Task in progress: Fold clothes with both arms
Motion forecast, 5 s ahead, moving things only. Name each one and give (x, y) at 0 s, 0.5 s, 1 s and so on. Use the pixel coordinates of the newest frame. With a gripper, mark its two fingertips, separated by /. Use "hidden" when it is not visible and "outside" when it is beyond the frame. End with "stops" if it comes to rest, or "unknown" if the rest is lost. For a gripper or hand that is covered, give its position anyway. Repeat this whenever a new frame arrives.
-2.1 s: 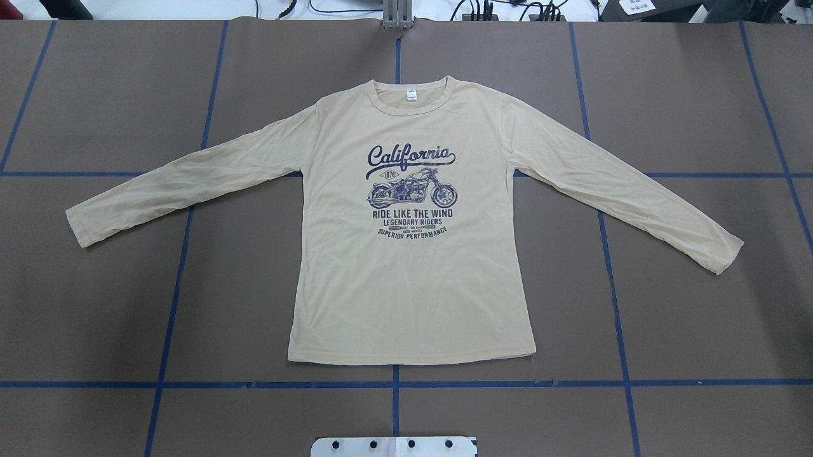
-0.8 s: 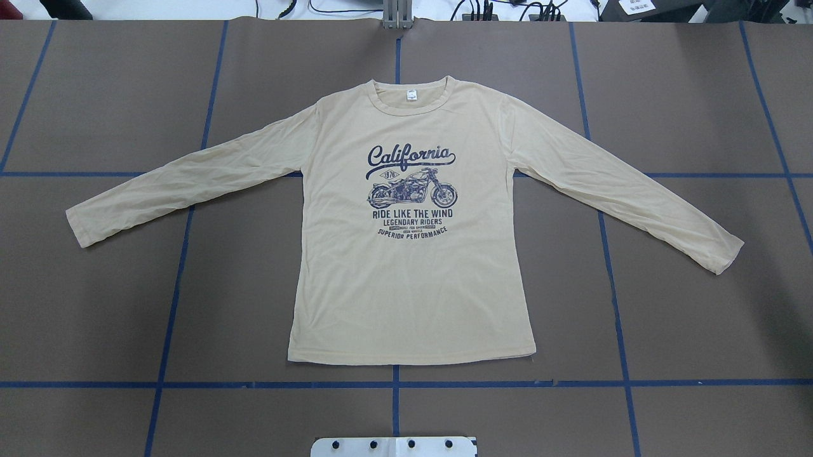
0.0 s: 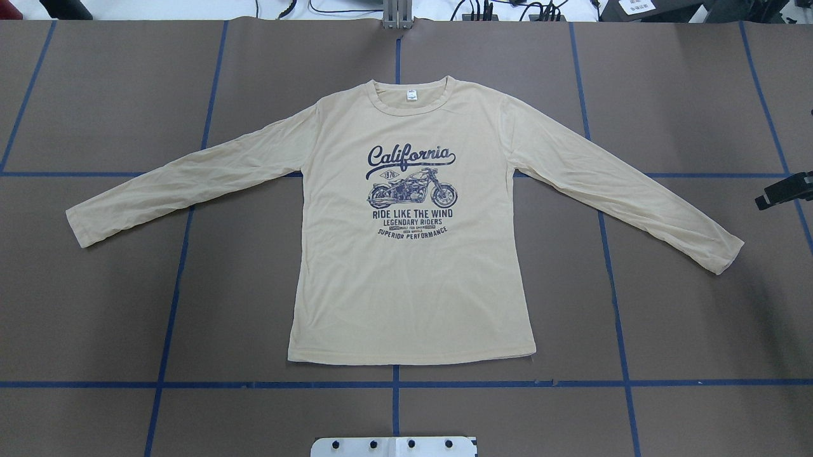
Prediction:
cream long-sleeve shirt: (406, 216) (406, 216) (406, 216) (406, 216) (406, 216) (406, 216) (406, 216) (405, 215) (404, 214) (395, 212) (385, 212)
robot's right gripper: (761, 204)/(804, 195) (728, 225)/(769, 214) (717, 247)/(756, 235) (711, 258)/(751, 248) (708, 261)/(747, 251) (713, 262)/(737, 256) (717, 258)/(724, 257) (719, 244)/(721, 243) (705, 212)/(707, 212) (629, 143)/(630, 143) (521, 66)/(523, 66)

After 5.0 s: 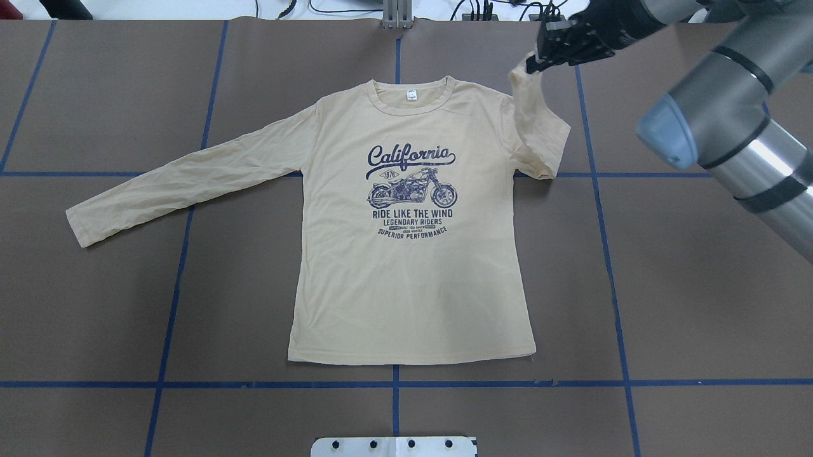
robot's left gripper: outside outside outside outside outside outside outside outside outside/(25, 140) (18, 192)/(67, 189) (38, 215)/(83, 210)
robot's right gripper: (518, 65)/(520, 65) (423, 56)/(425, 56) (388, 83)/(390, 84) (377, 111)/(379, 111) (358, 112)/(362, 112) (330, 98)/(362, 100) (320, 91)/(370, 99) (366, 101)/(415, 109) (438, 113)/(489, 110) (518, 125)/(568, 118) (529, 129)/(578, 121)

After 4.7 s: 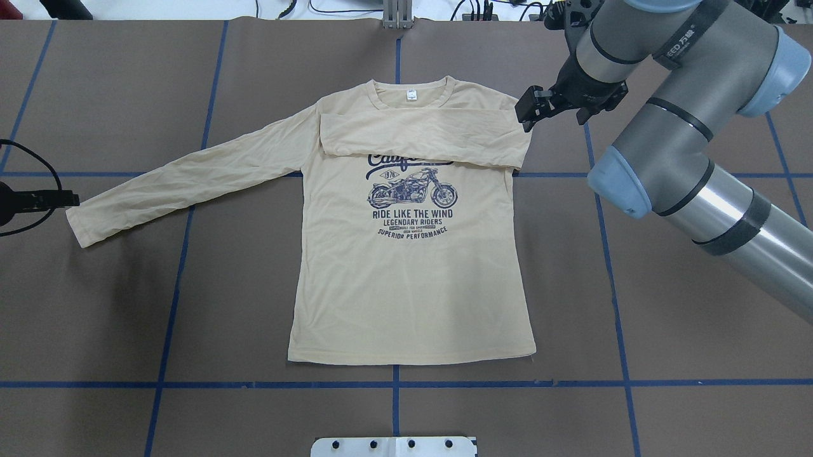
cream long-sleeve shirt: (379, 217) (379, 217) (379, 217) (379, 217) (379, 217) (379, 217) (384, 216) (390, 216) (399, 217) (406, 219) (409, 221)
robot's left gripper: (28, 205)/(75, 201) (44, 220)/(88, 216) (55, 226)/(94, 224) (62, 228)/(95, 227) (77, 227)/(88, 227) (88, 223)/(89, 223) (124, 206)/(125, 206) (183, 140)/(184, 140) (270, 91)/(272, 90) (369, 81)/(370, 80) (400, 90)/(401, 90)
robot's right gripper: (526, 128)/(576, 121) (530, 129)/(580, 122) (532, 131)/(581, 124) (533, 130)/(582, 123) (534, 129)/(583, 123) (537, 131)/(586, 124) (567, 153)/(617, 146) (613, 186)/(664, 181) (630, 199)/(681, 194) stops

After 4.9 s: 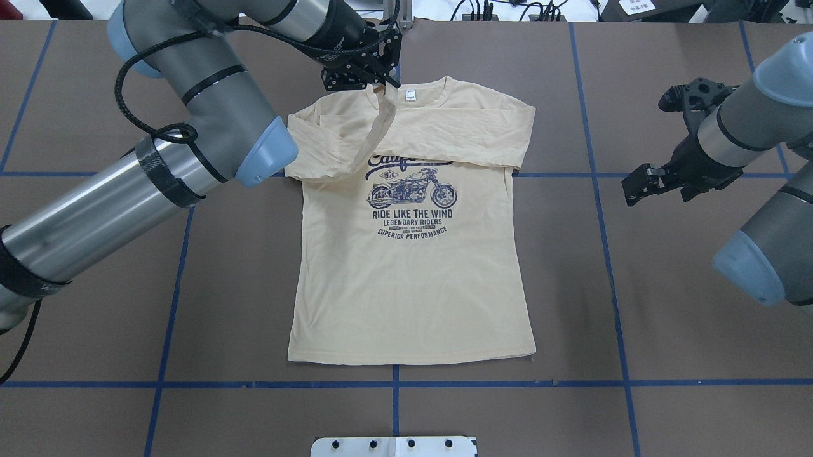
robot's left gripper: (394, 86)/(395, 85) (423, 122)/(424, 121) (453, 153)/(454, 152) (458, 166)/(479, 158) (455, 170)/(501, 155) (404, 202)/(452, 187) (356, 221)/(405, 206) (349, 218)/(399, 203) (350, 215)/(401, 200) stops
robot's right gripper: (629, 201)/(681, 196) (628, 201)/(679, 197) (627, 201)/(678, 196) (625, 200)/(676, 196) (622, 199)/(673, 195) (594, 207)/(643, 207) (537, 247)/(585, 249) (513, 286)/(561, 288) (506, 320)/(552, 320) (510, 336)/(549, 335) (512, 343)/(541, 343)

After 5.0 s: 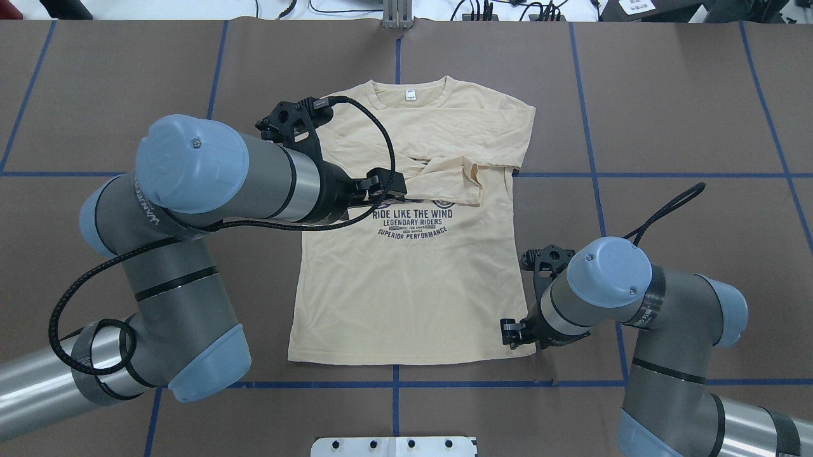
robot's left gripper: (349, 212)/(400, 196) (349, 210)/(399, 194) (347, 209)/(397, 193) (321, 227)/(370, 212) (293, 288)/(342, 277) (280, 331)/(330, 323) (283, 344)/(327, 338) (284, 344)/(322, 339) (279, 345)/(314, 340) (279, 346)/(309, 342) (282, 352)/(308, 348)
robot's right gripper: (512, 344)/(541, 343) (518, 347)/(541, 347) (529, 347)/(530, 347) (525, 346)/(526, 346) (523, 344)/(524, 344) (521, 337)/(523, 337) (522, 333)/(523, 333) (523, 331)/(524, 331) stops

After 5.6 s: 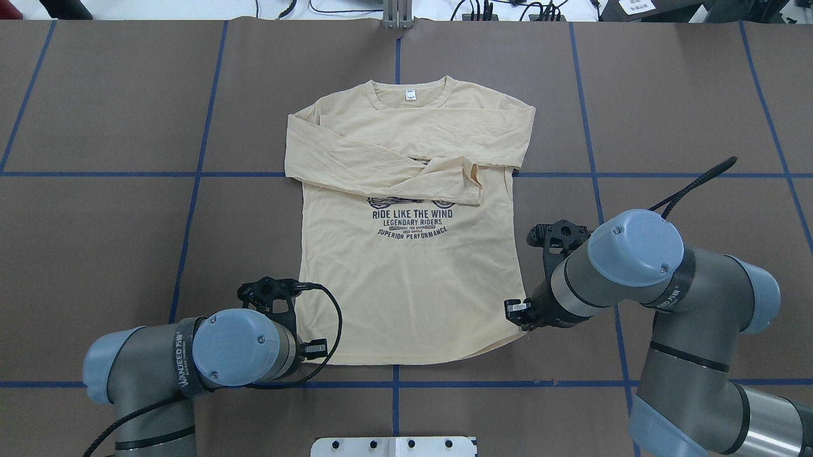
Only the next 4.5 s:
cream long-sleeve shirt: (409, 221) (409, 221) (409, 221) (409, 221) (408, 246) (408, 288) (405, 268) (404, 235) (403, 213) (403, 209)
robot's left gripper: (287, 355)/(304, 352) (291, 355)/(301, 353) (298, 352)/(299, 352) (295, 349)/(296, 349) (274, 375)/(275, 375) (279, 435)/(280, 435) (283, 384)/(284, 383) (268, 269)/(269, 269) (265, 197)/(266, 197) (269, 167)/(269, 166)
robot's right gripper: (525, 325)/(526, 325) (526, 325)/(527, 325) (526, 325)/(527, 325) (527, 328)/(528, 328) (541, 364)/(542, 364) (548, 408)/(550, 408) (545, 345)/(546, 345) (540, 257)/(541, 258) (541, 185)/(542, 185) (529, 154)/(530, 155)

